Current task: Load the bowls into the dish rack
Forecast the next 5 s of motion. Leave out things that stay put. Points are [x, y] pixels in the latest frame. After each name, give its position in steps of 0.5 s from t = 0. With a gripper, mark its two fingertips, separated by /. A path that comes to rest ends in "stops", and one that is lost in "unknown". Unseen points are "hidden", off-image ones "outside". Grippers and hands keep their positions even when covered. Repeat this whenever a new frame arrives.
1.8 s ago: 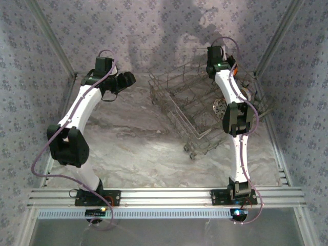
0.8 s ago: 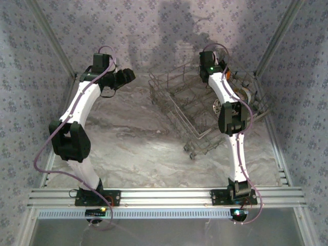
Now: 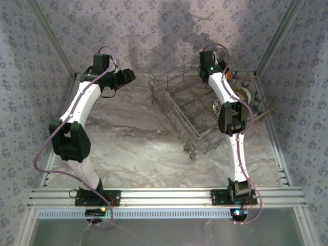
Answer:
robot's left gripper: [125, 83]/[134, 77] [125, 82]/[134, 77] [125, 83]/[134, 78] [126, 84]/[134, 78] [126, 84]/[134, 78] [127, 84]/[136, 78] [128, 84]/[137, 79] [127, 79]/[136, 73] [111, 95]/[121, 88] [68, 139]/[76, 126] [70, 144]/[79, 134]
robot's right gripper: [227, 69]/[228, 69] [226, 70]/[229, 68] [225, 72]/[229, 69] [221, 75]/[227, 71] [221, 76]/[229, 71] [220, 76]/[229, 70] [219, 71]/[229, 64] [222, 60]/[235, 53] [220, 70]/[234, 64] [203, 84]/[216, 79] [197, 85]/[210, 79]

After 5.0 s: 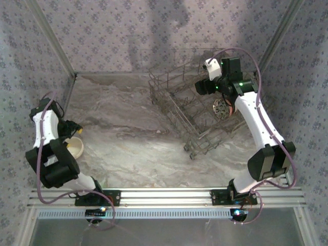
cream bowl: [72, 148] [72, 148] [72, 148] [76, 146] [89, 127] [107, 99] hidden [141, 63] [145, 62] [151, 60] [156, 59]
robot's left gripper: [70, 144]/[79, 134] [76, 145]/[84, 137] [82, 143]/[83, 142] [85, 143]/[86, 142] [99, 125]/[100, 124] [122, 97]/[124, 97] [143, 88]/[144, 88] [143, 58]/[144, 58] [155, 51]/[155, 50] [155, 48]/[156, 47] [157, 47]/[158, 46]
robot's right gripper: [197, 85]/[210, 79] [195, 86]/[207, 80] [193, 84]/[205, 78] [193, 84]/[205, 78] [194, 81]/[206, 76] [187, 71]/[198, 68] [182, 67]/[194, 64] [179, 70]/[191, 67] [163, 68]/[174, 64] [156, 65]/[166, 61] [155, 65]/[165, 64]

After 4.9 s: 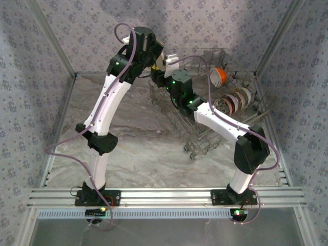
cream bowl: [156, 59] [155, 59] [155, 58] [158, 58] [171, 57] [200, 55] [209, 63] [210, 68] [209, 71] [209, 73] [210, 75]
robot's left gripper: [157, 47]/[158, 46] [157, 47]/[158, 45] [157, 45]/[157, 44] [158, 47]/[161, 40] [161, 45]/[166, 35] [144, 45]/[151, 36] [129, 61]/[137, 55] [121, 68]/[127, 62] [121, 69]/[128, 63] [120, 70]/[127, 64] [120, 77]/[126, 72]
robot's right gripper: [154, 66]/[164, 64] [157, 59]/[165, 59] [162, 55]/[164, 56] [165, 55]/[167, 55] [177, 56]/[179, 56] [216, 54]/[217, 54] [222, 61]/[224, 61] [222, 67]/[223, 66] [221, 69]/[222, 69] [217, 69]/[218, 68] [213, 67]/[214, 66]

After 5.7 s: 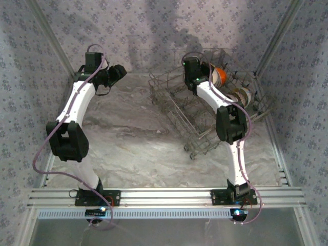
cream bowl: [209, 76] [209, 77] [209, 77] [209, 78] [208, 78] [207, 79] [206, 81] [205, 82] [204, 83] stops
robot's left gripper: [118, 79]/[125, 73] [118, 80]/[125, 74] [118, 81]/[125, 75] [119, 81]/[126, 75] [119, 80]/[126, 74] [119, 78]/[125, 73] [119, 79]/[125, 73] [119, 79]/[125, 73] [120, 79]/[127, 73] [126, 82]/[133, 76] [133, 83]/[141, 77]
robot's right gripper: [212, 68]/[213, 67] [211, 69]/[212, 68] [214, 69]/[215, 68] [212, 70]/[212, 69] [211, 70]/[211, 69] [210, 71]/[210, 70] [205, 75]/[206, 73] [204, 78]/[206, 74] [203, 80]/[208, 72] [201, 84]/[208, 75] [199, 83]/[209, 73]

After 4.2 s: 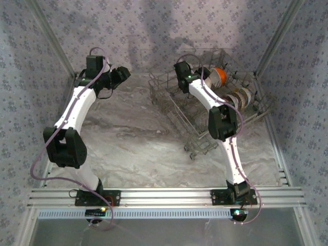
orange bowl: [218, 77] hidden hidden hidden hidden [218, 77] [216, 77] [212, 78] [205, 78] [203, 79] [199, 83]
cream bowl: [203, 83] [203, 84] [203, 84] [203, 85] [203, 85] [203, 85] [201, 84] [195, 83] [188, 83] [185, 83] [179, 84]
wire dish rack with patterned bowls: [208, 103] [208, 103] [208, 103] [208, 103] [208, 103] [208, 103] [206, 102] [200, 101] [192, 100] [188, 100] [178, 99]
robot's left gripper: [123, 80]/[129, 74] [128, 82]/[135, 76] [134, 84]/[142, 79] [146, 80]/[156, 76] [160, 88]/[170, 86] [162, 90]/[167, 90] [161, 89]/[164, 89] [150, 84]/[152, 83] [140, 80]/[142, 80] [127, 76]/[137, 73] [109, 71]/[122, 67]
robot's right gripper: [201, 81]/[208, 73] [201, 86]/[209, 76] [196, 83]/[207, 73] [202, 69]/[217, 61] [219, 82]/[235, 78] [224, 82]/[240, 79] [227, 83]/[243, 81] [242, 80]/[258, 82] [238, 94]/[253, 98] [231, 99]/[245, 104] [219, 109]/[234, 114]

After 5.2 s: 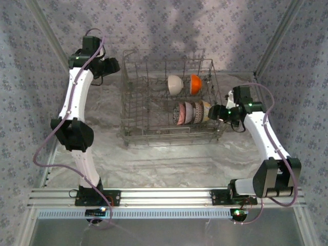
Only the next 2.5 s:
robot's left gripper: [103, 73]/[115, 68] [98, 75]/[113, 70] [75, 107]/[93, 101] [88, 119]/[106, 116] [89, 116]/[107, 113] [91, 118]/[108, 116]
robot's right gripper: [210, 116]/[224, 121] [219, 107]/[234, 113] [239, 112]/[256, 119] [230, 109]/[248, 113] [222, 117]/[240, 119] [222, 116]/[239, 118]

